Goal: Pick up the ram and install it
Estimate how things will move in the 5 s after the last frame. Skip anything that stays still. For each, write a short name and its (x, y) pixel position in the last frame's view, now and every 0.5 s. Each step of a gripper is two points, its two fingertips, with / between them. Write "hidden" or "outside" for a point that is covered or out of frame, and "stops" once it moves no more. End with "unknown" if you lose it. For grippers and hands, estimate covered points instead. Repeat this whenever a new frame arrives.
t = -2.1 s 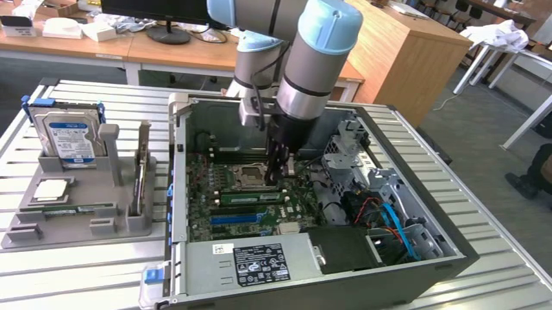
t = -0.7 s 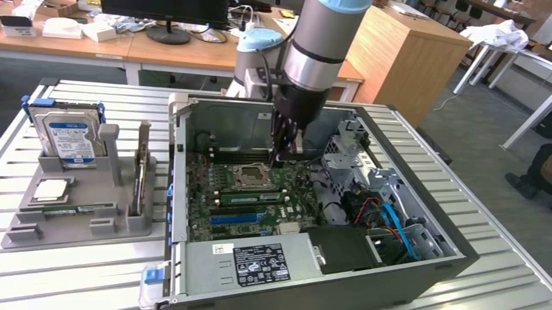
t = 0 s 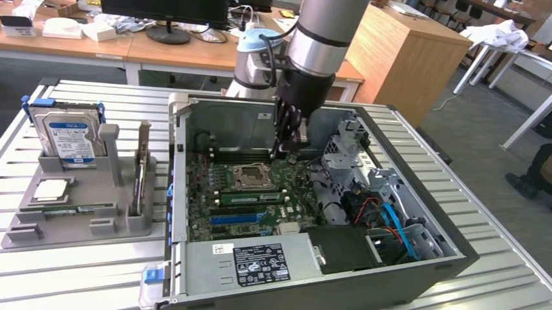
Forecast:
gripper: (277, 156)/(278, 159) (278, 150)/(280, 153) (280, 144)/(281, 148) (282, 139)/(283, 142) (283, 134)/(284, 137) stops

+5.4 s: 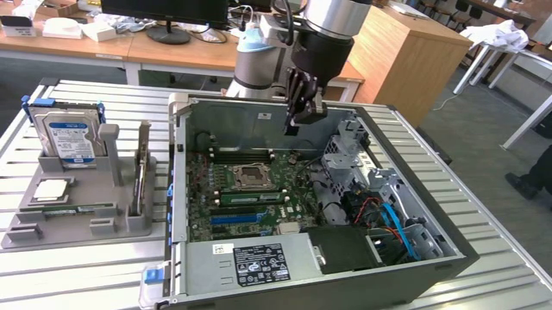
gripper: (289, 134)/(289, 134) (294, 134)/(294, 134) (298, 134)/(298, 134) (298, 135)/(298, 135) (297, 138)/(297, 138) (295, 142)/(295, 142) (294, 146)/(294, 146) (293, 150)/(293, 150) (291, 154)/(291, 154) (290, 158)/(290, 158) (289, 162)/(289, 162)

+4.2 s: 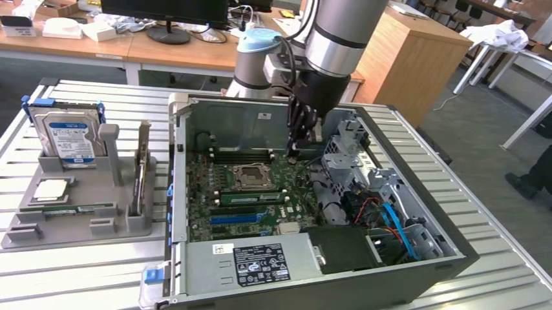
gripper: (291, 156)/(291, 156) (289, 159)/(290, 159) (288, 163)/(288, 163) (288, 164)/(288, 164) (290, 164)/(290, 164) (292, 164)/(292, 164) (291, 166)/(291, 166) (290, 169)/(290, 169) (289, 172)/(289, 172) (288, 175)/(288, 175) (287, 177)/(287, 177)

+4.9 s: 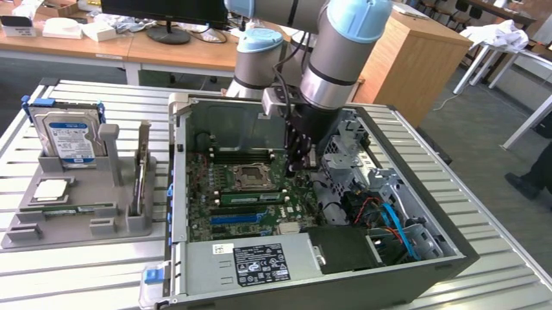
gripper: (287, 177)/(287, 177) (287, 178)/(287, 178) (286, 177)/(286, 177) (286, 177)/(286, 177) (286, 179)/(286, 180) (285, 182)/(285, 182) (284, 184)/(284, 184) stops

